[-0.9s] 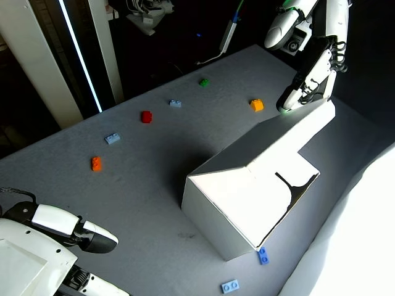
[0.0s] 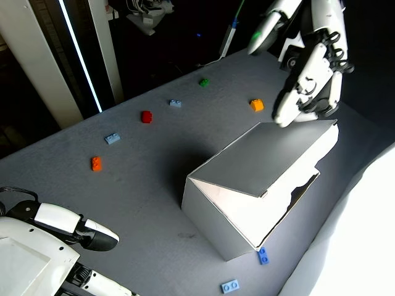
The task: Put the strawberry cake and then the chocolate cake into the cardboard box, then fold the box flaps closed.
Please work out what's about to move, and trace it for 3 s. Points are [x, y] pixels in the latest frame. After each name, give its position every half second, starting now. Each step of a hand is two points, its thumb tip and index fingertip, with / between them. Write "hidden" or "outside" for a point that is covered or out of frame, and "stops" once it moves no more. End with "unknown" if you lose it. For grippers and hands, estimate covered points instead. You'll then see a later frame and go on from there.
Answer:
left robot hand: [117, 241]/[152, 295] [117, 242]/[152, 295] [118, 240]/[154, 295] [107, 219]/[142, 279] [97, 199]/[130, 262] [87, 181]/[115, 244] [83, 177]/[91, 226]
right robot hand: [250, 52]/[278, 123] [234, 92]/[257, 151] [217, 104]/[233, 160] [227, 92]/[242, 147] [236, 80]/[251, 134] [245, 68]/[258, 118] [248, 58]/[256, 94]

